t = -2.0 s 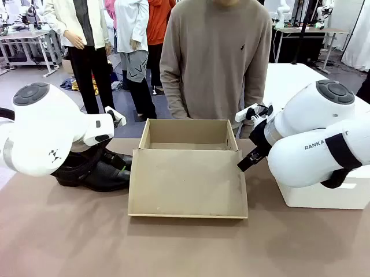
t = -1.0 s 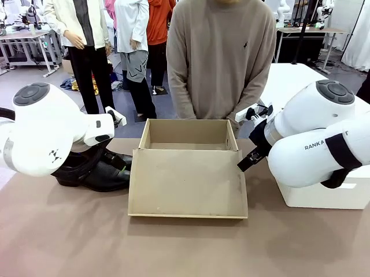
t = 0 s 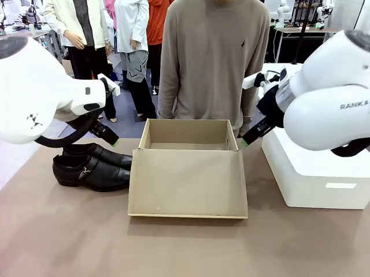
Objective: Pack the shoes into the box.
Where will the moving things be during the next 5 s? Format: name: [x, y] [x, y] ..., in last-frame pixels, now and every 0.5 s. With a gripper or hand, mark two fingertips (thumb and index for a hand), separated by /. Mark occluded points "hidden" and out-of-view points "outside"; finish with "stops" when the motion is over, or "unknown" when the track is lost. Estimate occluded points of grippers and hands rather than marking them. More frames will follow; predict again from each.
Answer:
white tissue paper: hidden hidden hidden hidden hidden hidden [305, 113] [282, 82] [243, 72] [203, 89] [195, 130]
hand on the left: outside outside outside outside outside outside [224, 85]/[224, 96] [234, 76]/[236, 85] [215, 75]/[215, 82] [172, 81]/[167, 89] [169, 110]/[165, 114]
hand on the right: outside [236, 136]/[240, 139] [236, 136]/[240, 139] [235, 136]/[239, 139] [251, 135]/[260, 138] [278, 133]/[294, 138] [293, 93]/[304, 98] [287, 37]/[295, 37] [259, 56]/[265, 58] [224, 128]/[227, 137] [224, 117]/[231, 118]
robot's left gripper: [115, 142]/[95, 129] [111, 129]/[93, 114] [101, 113]/[90, 97] [90, 106]/[84, 90] [90, 106]/[83, 91] [90, 106]/[83, 91] [90, 107]/[83, 92] [76, 111]/[75, 94] [66, 108]/[71, 90] [71, 114]/[78, 98] [71, 115]/[79, 100]
robot's right gripper: [268, 127]/[248, 141] [268, 115]/[250, 130] [271, 98]/[257, 115] [278, 88]/[269, 104] [280, 87]/[271, 103] stops

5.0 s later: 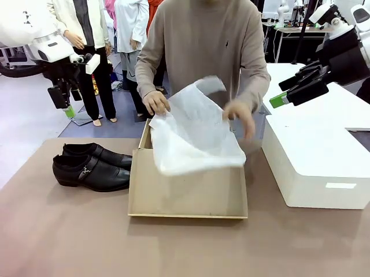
white tissue paper: [195, 130] [191, 158] [191, 163] [191, 167] stops
hand on the left: [169, 110]/[165, 114] [164, 118]/[160, 124] [163, 124]/[158, 130] [205, 152]/[204, 167] [219, 183]/[214, 205] [207, 157]/[202, 182] [175, 148]/[176, 174] [175, 125]/[170, 140] [167, 123]/[165, 129] [171, 113]/[169, 117] [176, 102]/[173, 105]
hand on the right: [224, 117]/[231, 118] [219, 114]/[219, 119] [220, 121]/[222, 129] [197, 120]/[199, 128] [186, 122]/[188, 134] [179, 134]/[183, 145] [221, 152]/[220, 164] [206, 130]/[210, 137] [210, 126]/[209, 133] [223, 125]/[225, 131] [235, 125]/[242, 129]
robot's left gripper: [71, 115]/[79, 100] [71, 115]/[79, 100] [74, 127]/[82, 113] [80, 134]/[85, 122] [79, 138]/[85, 126] [80, 138]/[85, 127] [80, 138]/[85, 127] [81, 142]/[87, 130] [79, 148]/[87, 136] [79, 150]/[86, 138] [80, 154]/[87, 143]

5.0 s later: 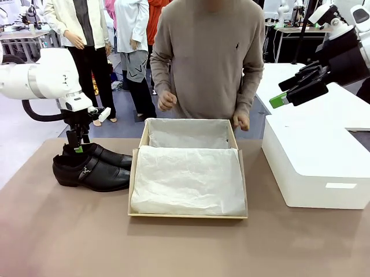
black leather shoe: [98, 159] [98, 159] [98, 159] [97, 161] [96, 162] [93, 154] [88, 133] [90, 114] [104, 106] [106, 107] [112, 107]
robot's left gripper: [80, 154]/[87, 143] [81, 158]/[88, 146] [81, 160]/[88, 150] [83, 159]/[86, 154] [83, 157]/[84, 157] [80, 151]/[80, 151] [73, 127]/[73, 126] [71, 105]/[71, 105] [88, 101]/[88, 101] [91, 102]/[91, 102] [94, 102]/[94, 102]

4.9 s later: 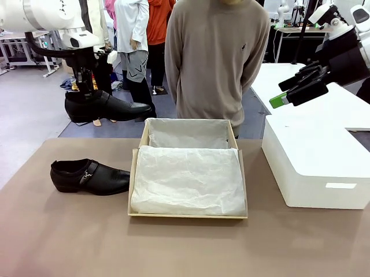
black leather shoe: [106, 107] [134, 107] [158, 112] [171, 116] [173, 117] [179, 116] [183, 119] [186, 125] [188, 131] [186, 134] [186, 138]
robot's left gripper: [92, 102]/[92, 102] [116, 102]/[116, 101] [143, 107]/[143, 107] [156, 111]/[156, 111] [156, 112]/[157, 112] [159, 110]/[159, 110] [172, 113]/[173, 113] [174, 118]/[174, 117] [173, 124]/[173, 123] [171, 128]/[170, 128] [170, 131]/[170, 131]

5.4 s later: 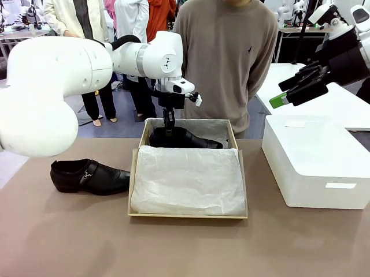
black leather shoe: [185, 141] [183, 148] [183, 148] [183, 148] [183, 148] [183, 148] [183, 148] [184, 147] [187, 141] stops
hand on the left: outside outside outside outside outside outside [168, 119]/[165, 128] [169, 132]/[166, 141] [171, 131]/[172, 139] [168, 114]/[166, 121] [163, 103]/[159, 110]
hand on the right: outside outside outside outside outside outside [223, 126]/[225, 133] [198, 130]/[201, 139] [205, 139]/[206, 147] [208, 137]/[206, 144] [206, 135]/[205, 142]
robot's left gripper: [170, 136]/[169, 136] [169, 135]/[168, 130] [163, 123]/[162, 115] [166, 124]/[164, 116] [166, 124]/[164, 115] [156, 110]/[158, 101] [122, 105]/[129, 95] [96, 112]/[105, 100] [96, 120]/[104, 107] stops

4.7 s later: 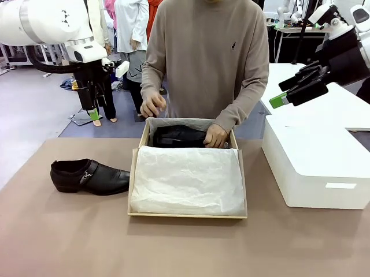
white tissue paper: [188, 167] [188, 162] [187, 157] [187, 161] [188, 167] [188, 170] [187, 170] [184, 168] stops
hand on the left: [164, 106]/[159, 114] [163, 100]/[158, 107] [162, 94]/[158, 100] [168, 107]/[165, 114] [176, 124]/[173, 134] [180, 140]/[175, 149] [176, 144]/[168, 151] [175, 133]/[170, 140] [179, 80]/[177, 88] [182, 105]/[178, 110] [180, 115]/[176, 119]
hand on the right: [206, 137]/[205, 144] [205, 134]/[206, 141] [204, 130]/[207, 138] [208, 129]/[213, 135] [213, 127]/[219, 131] [209, 126]/[213, 132] [191, 135]/[192, 146] [195, 127]/[196, 138] [217, 88]/[216, 98] [236, 126]/[238, 131] [243, 136]/[246, 140]
robot's left gripper: [95, 118]/[104, 106] [94, 119]/[102, 107] [74, 130]/[82, 117] [71, 148]/[79, 134] [72, 154]/[79, 140] [72, 154]/[79, 140] [74, 159]/[81, 145] [71, 162]/[78, 147] [70, 165]/[78, 150] [71, 167]/[79, 153] [72, 171]/[80, 158]

